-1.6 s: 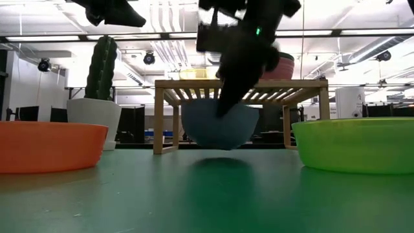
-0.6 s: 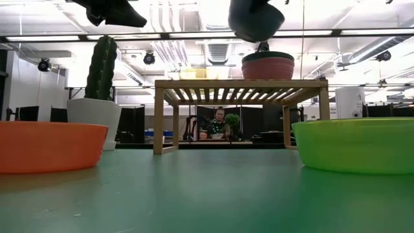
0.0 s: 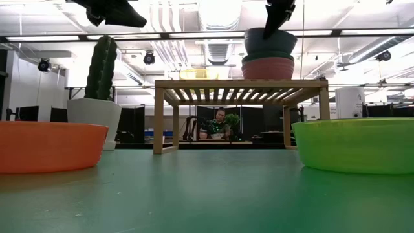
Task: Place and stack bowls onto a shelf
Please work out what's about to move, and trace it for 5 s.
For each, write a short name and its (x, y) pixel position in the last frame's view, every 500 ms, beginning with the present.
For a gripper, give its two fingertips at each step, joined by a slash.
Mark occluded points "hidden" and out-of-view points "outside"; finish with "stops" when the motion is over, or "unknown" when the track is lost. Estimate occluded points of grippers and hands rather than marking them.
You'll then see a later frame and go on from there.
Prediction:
blue bowl: (270, 44) (269, 50) (268, 55) (268, 57) stops
translucent orange bowl: (45, 147) (45, 147) (45, 147) (45, 147) (45, 147) (45, 147) (45, 147) (45, 147) (73, 143) (119, 111) (167, 72)
robot's left gripper: (143, 24)/(145, 22) (143, 24)/(145, 22) (143, 24)/(145, 22) (143, 24)/(145, 22) (146, 22)/(147, 18) (157, 45)/(157, 36) (95, 92)/(90, 87) (67, 130)/(47, 132) (50, 155)/(47, 155) (124, 51)/(124, 51) (190, 37)/(190, 37)
robot's right gripper: (263, 41)/(263, 41) (261, 49)/(262, 49) (250, 33)/(251, 33) (246, 52)/(246, 52) (254, 31)/(254, 31) (287, 24)/(287, 24) (299, 32)/(299, 32) (304, 17)/(304, 17) stops

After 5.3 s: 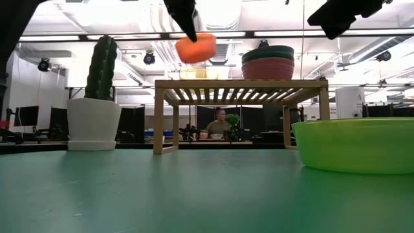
translucent orange bowl: (196, 49) (192, 62) (197, 65) (197, 66) (197, 66) (197, 70) (197, 74) stops
robot's left gripper: (194, 42)/(194, 42) (193, 56)/(193, 56) (196, 58)/(196, 58) (196, 58)/(196, 57) (195, 46)/(195, 45) (204, 53)/(204, 53) (205, 54)/(205, 54) (200, 41)/(200, 41) (180, 27)/(180, 27) (116, 39)/(116, 39) outside
robot's right gripper: (305, 25)/(305, 25) (306, 27)/(305, 27) (306, 27)/(306, 27) (306, 27)/(306, 27) (305, 27)/(305, 27) (306, 29)/(306, 29) (306, 29)/(306, 29) (307, 35)/(307, 36) (311, 40)/(311, 40) (320, 50)/(320, 50) (300, 54)/(300, 54)

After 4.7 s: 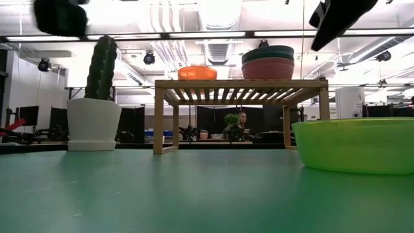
red bowl: hidden hidden hidden hidden (3, 116) (64, 87) (165, 37) (232, 10) (248, 19) (263, 27) (265, 41)
robot's left gripper: (67, 2)/(67, 2) outside outside outside outside outside outside outside (256, 2)/(256, 2) (265, 21)/(265, 21) (266, 31)/(267, 31)
robot's right gripper: (310, 53)/(310, 53) (299, 45)/(299, 45) (304, 38)/(304, 38) (303, 34)/(303, 34) (303, 34)/(303, 34) (316, 41)/(316, 41) (334, 26)/(334, 26) (336, 28)/(336, 28) stops

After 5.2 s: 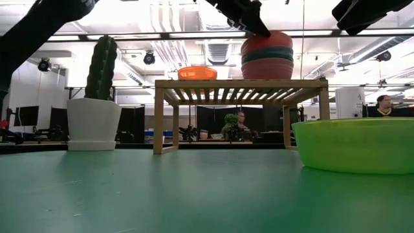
red bowl: (267, 47) (267, 49) (267, 49) (267, 49) (267, 49) (267, 52) (267, 53) stops
robot's left gripper: (265, 32)/(268, 33) (249, 16)/(252, 14) outside outside outside outside (190, 2)/outside outside (194, 7)/(195, 1) (195, 7)/(197, 1) (200, 26)/(202, 21)
robot's right gripper: (336, 30)/(336, 30) (323, 25)/(323, 25) outside (268, 4)/(268, 4) (255, 28)/(255, 28) (251, 42)/(251, 42) (263, 38)/(263, 38) (268, 31)/(268, 31) (282, 42)/(282, 42) (286, 34)/(286, 34) (278, 18)/(278, 18)

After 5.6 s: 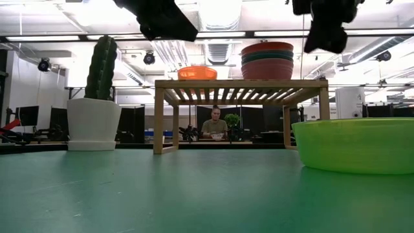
translucent green bowl: (362, 146) (362, 146) (362, 146) (315, 106) (268, 66) (215, 32) (196, 33) (198, 54) (197, 66) (197, 69) (197, 71)
robot's left gripper: (195, 37)/(196, 32) (181, 30)/(182, 26) (149, 13)/(149, 8) (137, 6)/(136, 0) (138, 3)/outside stops
robot's right gripper: (301, 54)/(301, 54) (321, 89)/(321, 89) (317, 111)/(308, 117) (309, 144)/(302, 144) (293, 128)/(293, 128) (201, 31)/(201, 31) (207, 23)/(207, 23) (207, 56)/(207, 56) (205, 59)/(207, 60) (208, 59)/(209, 59) (209, 63)/(209, 63)

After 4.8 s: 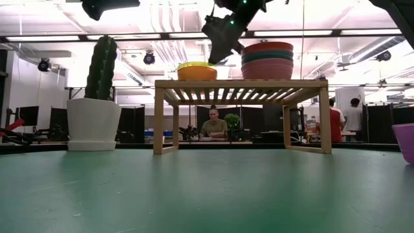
translucent purple bowl: (409, 144) (409, 144) (409, 144) (409, 144) (409, 144) (407, 142) (390, 128) (373, 114) (299, 72) (205, 21) (202, 32)
robot's right gripper: (209, 65)/(209, 65) (209, 52)/(209, 52) (242, 53)/(242, 53) (331, 90)/(331, 90) outside (400, 119)/(412, 119) (411, 146)/outside (399, 126)/(399, 126) (241, 16)/(241, 16) (209, 12)/(209, 12) (209, 38)/(209, 38)

